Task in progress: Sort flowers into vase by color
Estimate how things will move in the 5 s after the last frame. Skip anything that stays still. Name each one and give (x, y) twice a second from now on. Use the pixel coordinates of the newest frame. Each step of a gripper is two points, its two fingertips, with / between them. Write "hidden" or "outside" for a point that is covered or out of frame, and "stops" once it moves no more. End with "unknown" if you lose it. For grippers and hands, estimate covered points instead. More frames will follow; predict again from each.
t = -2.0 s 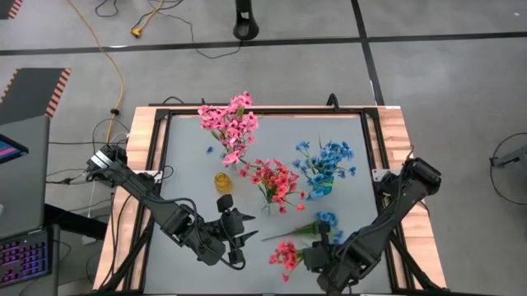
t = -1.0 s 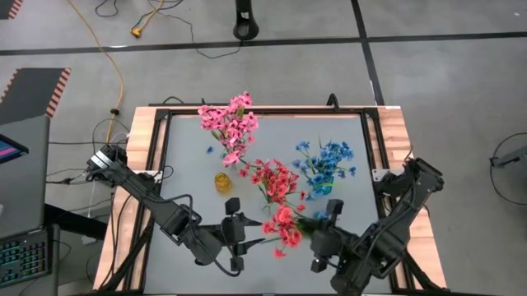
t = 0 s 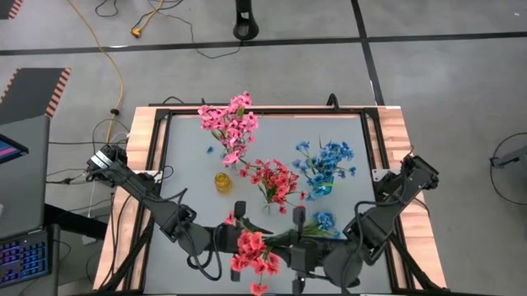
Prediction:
red flower bunch: (260, 247) (254, 246) (254, 243) (263, 235) (262, 201) (263, 183) (269, 180) (275, 185) (277, 193) (272, 195) (268, 196)
robot's left gripper: (272, 235)/(272, 250) (273, 237)/(273, 245) (273, 240)/(273, 241) (272, 236)/(272, 237) (272, 207)/(272, 207) (264, 189)/(264, 190) (268, 188)/(268, 189) (271, 192)/(271, 192) (270, 193)/(271, 199) (260, 194)/(261, 205) (245, 199)/(247, 211)
robot's right gripper: (263, 244)/(263, 242) (258, 242)/(258, 239) (258, 241)/(258, 236) (283, 237)/(284, 222) (296, 226)/(298, 215) (302, 220)/(305, 213) (302, 223)/(304, 216) (301, 228)/(303, 221) stops

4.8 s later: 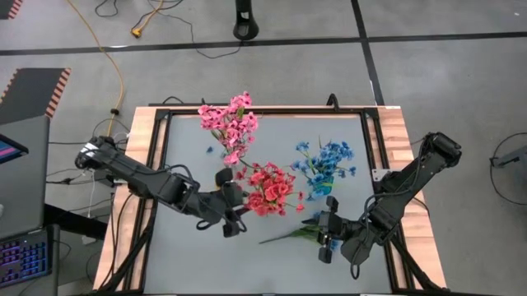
blue flower bunch: (311, 231) (311, 231) (311, 231) (311, 231) (311, 231) (311, 231) (309, 233) (304, 237) (296, 248) (288, 258) (286, 260)
robot's left gripper: (251, 197)/(253, 208) (237, 211)/(239, 222) (233, 216)/(234, 228) (233, 216)/(234, 228) (233, 216)/(235, 228) (233, 216)/(235, 228) (233, 216)/(235, 228) (236, 224)/(237, 236) (259, 237)/(260, 249) (265, 242)/(264, 253) (261, 248)/(260, 259)
robot's right gripper: (301, 229)/(302, 222) (301, 232)/(302, 223) (300, 240)/(301, 224) (297, 249)/(298, 233) (300, 241)/(301, 227) (307, 238)/(309, 224) (307, 238)/(308, 226) (304, 238)/(304, 237) (294, 253)/(294, 250) (280, 259)/(280, 257) (269, 260)/(269, 258)

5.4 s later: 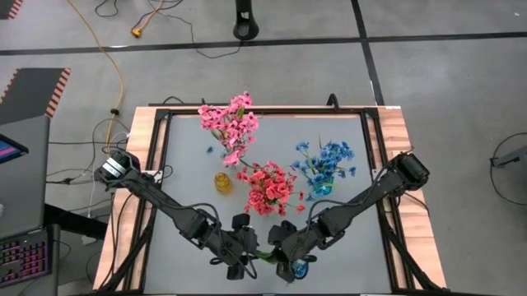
blue flower bunch: (284, 261) (284, 261) (284, 262) (287, 264) (299, 263) (320, 242) (328, 219) (327, 219) (326, 215) (325, 210) (351, 203)
robot's left gripper: (259, 246)/(258, 257) (258, 251)/(258, 253) (258, 252)/(258, 252) (258, 253)/(258, 254) (278, 257)/(278, 258) (297, 237)/(297, 238) (302, 219)/(302, 220) (302, 219)/(302, 220) (302, 219)/(302, 220) (302, 216)/(302, 217) (302, 217)/(301, 229)
robot's right gripper: (268, 261)/(269, 259) (268, 261)/(269, 259) (267, 262)/(269, 255) (278, 261)/(279, 249) (309, 226)/(310, 212) (333, 205)/(336, 193) (316, 226)/(316, 212) (307, 228)/(305, 211) (299, 219)/(297, 204) (298, 211)/(298, 209) (319, 212)/(319, 210)

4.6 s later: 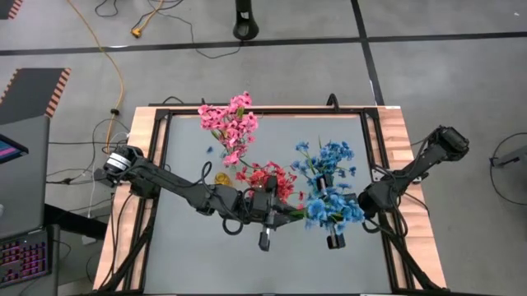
blue flower bunch: (324, 210) (355, 202) (385, 193) (372, 197) (352, 192) (353, 179) (357, 171) (359, 171) (353, 174) (342, 177) (337, 179)
robot's left gripper: (302, 215)/(302, 218) (302, 218)/(301, 229) stops
robot's right gripper: (298, 211)/(298, 209) (326, 210)/(326, 208) (363, 194)/(363, 192) (352, 193)/(352, 192) (328, 197)/(328, 196) (341, 180)/(341, 179) (342, 171)/(342, 170) (343, 177)/(342, 176) (342, 172)/(342, 171) (334, 180)/(334, 179) (330, 183)/(330, 182)

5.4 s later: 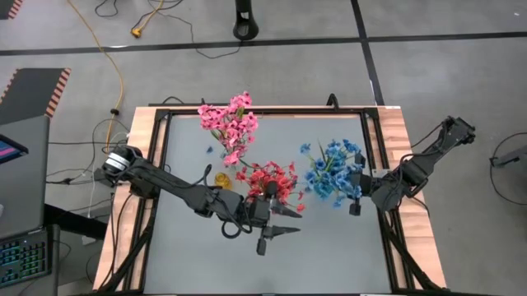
robot's left gripper: (301, 218)/(299, 230) (294, 211)/(293, 222) (275, 195)/(275, 207) (242, 165)/(242, 177) (208, 135)/(211, 145) (214, 156)/(214, 156) (208, 154)/(208, 154) (199, 155)/(199, 155) (199, 159)/(199, 159) stops
robot's right gripper: (330, 185)/(331, 179) (334, 192)/(334, 178) (345, 190)/(344, 177) (357, 181)/(355, 167) (374, 157)/(373, 153) (370, 157)/(370, 157) (367, 163)/(367, 162) (381, 159)/(381, 158) (366, 190)/(366, 190) (358, 198)/(358, 198) (346, 191)/(346, 191)

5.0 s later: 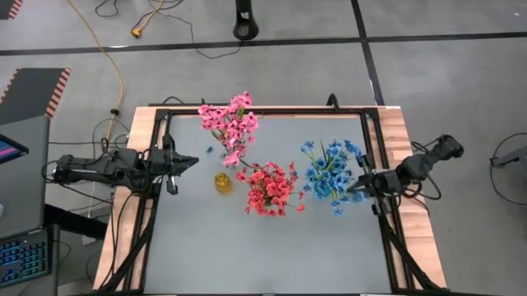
robot's left gripper: (199, 161)/(199, 161) (200, 161)/(200, 161) (200, 161)/(200, 161) (203, 163)/(203, 163) (203, 164)/(203, 164) (205, 169)/(205, 169) (205, 177)/(205, 177) stops
robot's right gripper: (346, 191)/(346, 191) (342, 187)/(342, 187) (336, 185)/(336, 184) (332, 186)/(332, 185) stops

